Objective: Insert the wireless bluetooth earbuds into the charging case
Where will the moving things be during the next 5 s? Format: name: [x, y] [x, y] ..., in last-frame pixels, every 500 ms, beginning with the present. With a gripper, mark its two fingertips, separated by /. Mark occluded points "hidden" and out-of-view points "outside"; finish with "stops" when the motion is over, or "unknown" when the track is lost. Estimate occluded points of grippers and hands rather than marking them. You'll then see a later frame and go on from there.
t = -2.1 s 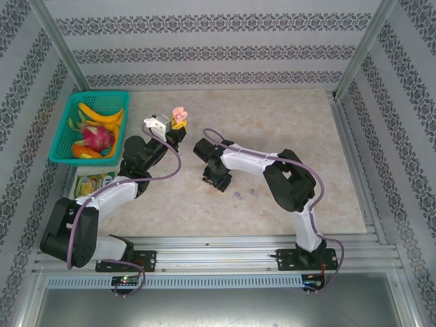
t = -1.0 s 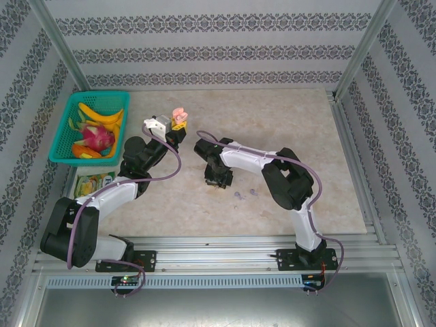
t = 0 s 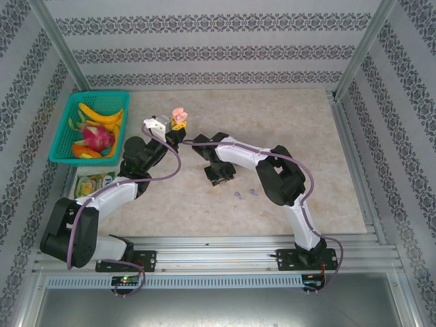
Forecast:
pink charging case: [180, 115] [179, 114] [179, 114] [179, 114] [179, 114] [179, 114] [179, 116] [181, 119] [184, 125] [193, 129] [199, 127]
robot's left gripper: [181, 120]/[185, 122] [181, 119]/[184, 121] [181, 119]/[184, 121] [181, 119]/[184, 121] [180, 119]/[184, 121] [180, 119]/[184, 121] [181, 120]/[184, 122] [181, 123]/[185, 126] [185, 128]/[189, 131] [196, 135]/[198, 139] [203, 132]/[205, 136]
robot's right gripper: [219, 184]/[226, 181] [218, 179]/[228, 179] [217, 177]/[227, 178] [218, 182]/[227, 182] [219, 181]/[226, 181] [220, 181]/[225, 181] [223, 175]/[228, 175] [225, 164]/[230, 165] [228, 140]/[233, 141] [222, 120]/[227, 120] [208, 116]/[214, 114]

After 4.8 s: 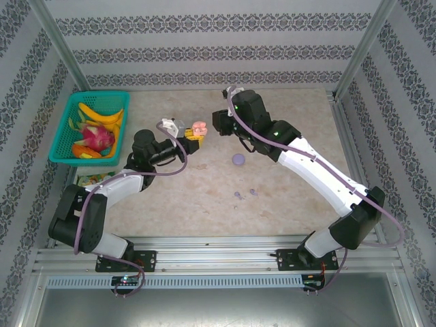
pink charging case: [199, 129] [200, 124] [201, 123] [202, 121] stops
robot's left gripper: [201, 134]/[203, 137] [204, 129]/[206, 132] [204, 128]/[206, 131] stops
robot's right gripper: [215, 117]/[221, 116] [205, 120]/[211, 118] [207, 118]/[213, 117] [210, 112]/[215, 111] [206, 113]/[211, 111] [205, 113]/[210, 111] [205, 115]/[210, 114] [205, 118]/[210, 116] [204, 118]/[209, 117] [204, 120]/[208, 119] [203, 122]/[209, 120]

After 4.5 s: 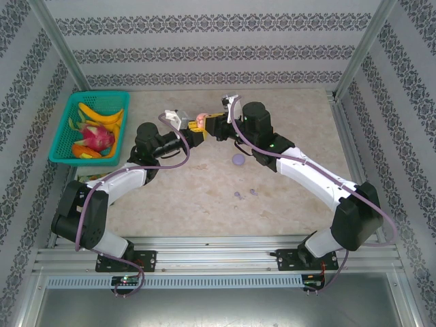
pink charging case: [203, 121] [203, 120] [203, 118] [202, 118] [202, 117] [202, 117] [202, 117] [204, 119] [205, 121] [208, 125] [213, 128]
robot's left gripper: [206, 126]/[208, 129] [205, 125]/[208, 128] [205, 125]/[208, 128] [205, 123]/[208, 126] [205, 122]/[207, 125] [205, 122]/[207, 125] [205, 122]/[207, 125] [205, 122]/[207, 125] [207, 126]/[209, 129] [210, 130]/[212, 133] [214, 129]/[216, 131]
robot's right gripper: [204, 120]/[208, 119] [203, 122]/[209, 120] [203, 119]/[210, 117] [207, 115]/[218, 114] [219, 112]/[224, 113] [207, 124]/[210, 125] [209, 118]/[212, 119] [214, 113]/[216, 114] [213, 99]/[216, 100] [203, 114]/[206, 115] [230, 120]/[234, 122]

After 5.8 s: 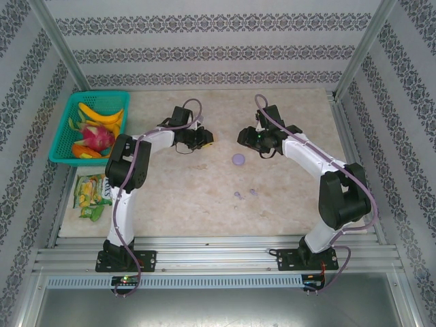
purple charging case: [238, 159] [238, 159] [238, 159] [238, 159] [238, 159] [238, 159] [238, 159] [238, 159] [235, 159] [230, 157] [223, 146]
robot's left gripper: [211, 143]/[214, 141] [206, 146]/[213, 140] [181, 137]/[196, 127] [154, 123]/[174, 113] [147, 124]/[164, 110] [148, 123]/[165, 110] [148, 124]/[166, 110] [150, 129]/[167, 116] [153, 138]/[169, 125] [166, 157]/[182, 146] [194, 158]/[206, 151]
robot's right gripper: [241, 140]/[251, 144] [241, 148]/[256, 154] [236, 155]/[258, 161] [234, 150]/[255, 157] [229, 147]/[247, 155] [232, 154]/[248, 162] [231, 158]/[245, 164] [232, 158]/[245, 163] [231, 159]/[242, 161] [224, 156]/[235, 160] [220, 143]/[228, 151]

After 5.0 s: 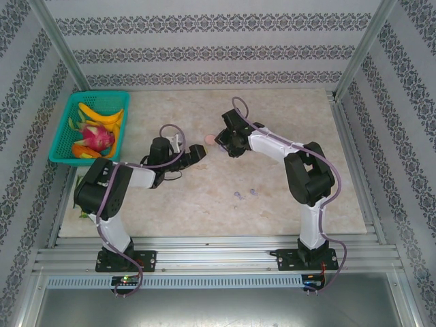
purple charging case: [223, 146] [219, 144] [218, 144] [217, 144] [218, 144] [218, 144] [218, 144] [218, 144] [217, 143] [216, 138] [217, 137]
robot's left gripper: [195, 158]/[206, 151] [204, 154]/[212, 149] [211, 149]/[217, 145] [213, 147]/[218, 144] [214, 147]/[219, 143] [215, 145]/[218, 142] [215, 144]/[218, 142] [215, 143]/[218, 140] [216, 143]/[218, 141] [216, 143]/[217, 141] [216, 131]/[218, 131]
robot's right gripper: [220, 143]/[228, 150] [216, 140]/[222, 149] [215, 140]/[220, 149] [214, 139]/[219, 149] [215, 138]/[220, 148] [215, 138]/[219, 148] [214, 137]/[219, 147] [215, 137]/[219, 147] [215, 137]/[220, 149] [235, 127]/[243, 142] [232, 135]/[242, 141]

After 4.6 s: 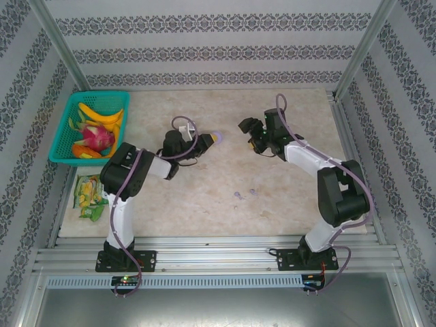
purple charging case: [216, 137] [217, 137] [218, 136] [218, 135] [218, 134] [218, 133] [219, 133] [220, 132] stops
robot's left gripper: [214, 140]/[216, 139] [216, 133]/[218, 133] [216, 138]/[217, 138] [216, 137]/[217, 136] [216, 136]/[217, 136] [216, 133]/[218, 133] [217, 135]/[219, 134] [218, 134]/[220, 134] stops
robot's right gripper: [240, 128]/[248, 141] [230, 136]/[239, 141] [222, 138]/[231, 142] [229, 137]/[235, 141] [233, 133]/[239, 138] [220, 130]/[226, 134] [225, 131]/[230, 136] [234, 134]/[239, 139] [228, 133]/[232, 136] [226, 134]/[229, 136] [226, 133]/[228, 135]

